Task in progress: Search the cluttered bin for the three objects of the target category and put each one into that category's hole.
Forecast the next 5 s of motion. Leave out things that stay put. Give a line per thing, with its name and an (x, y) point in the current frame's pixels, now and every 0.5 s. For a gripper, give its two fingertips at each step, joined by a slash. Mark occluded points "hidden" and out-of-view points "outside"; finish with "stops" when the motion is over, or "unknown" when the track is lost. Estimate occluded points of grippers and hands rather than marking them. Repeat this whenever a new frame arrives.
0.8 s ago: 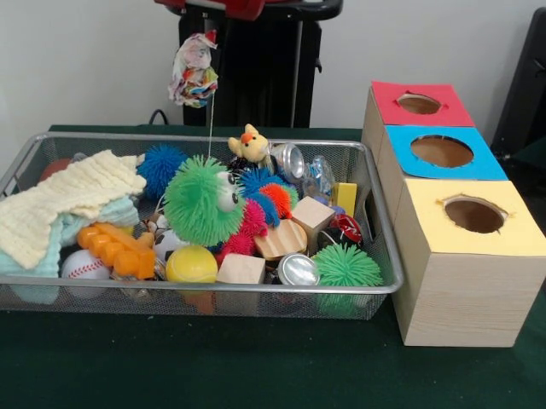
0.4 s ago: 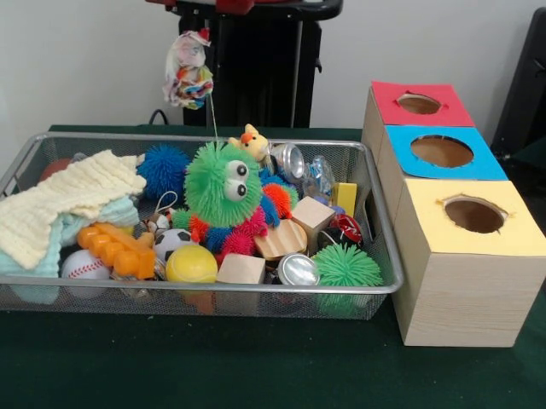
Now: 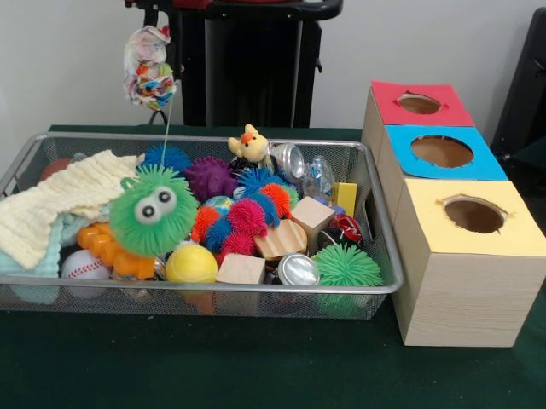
crumpled colorful paper: (150, 68) (181, 74) (231, 101) (272, 136) (293, 167) (317, 183) (335, 181) (346, 178) (340, 190) (354, 214) (383, 207)
green puffer ball with eyes: (154, 210) (212, 199) (270, 207) (272, 233) (278, 233) (290, 231) (306, 230) (320, 229) (324, 231) (328, 232) (340, 231)
gripper: (155, 77)/(155, 77) (177, 79)/(177, 79) (227, 103)/(227, 103) (265, 134)/(265, 134) (287, 165)/(287, 165) (306, 184)/(306, 184) (341, 192)/(341, 192) (345, 181)/(345, 181) (336, 186)/(336, 186) (345, 219)/(345, 219) (375, 215)/(375, 215)

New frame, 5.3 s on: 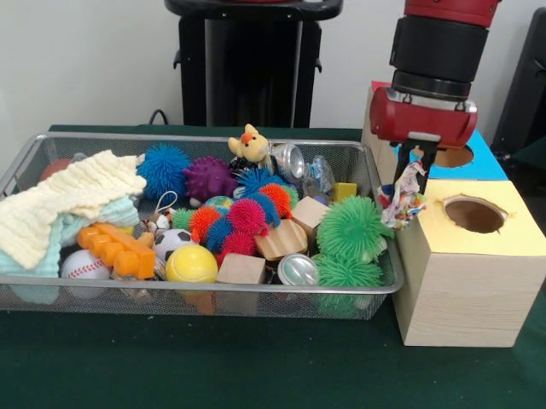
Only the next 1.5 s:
crumpled colorful paper: (404, 198) (407, 186) (418, 176) (437, 171)
gripper: (400, 201)/(400, 201) (404, 189)/(404, 189) (413, 180)/(413, 180) (438, 173)/(438, 173)

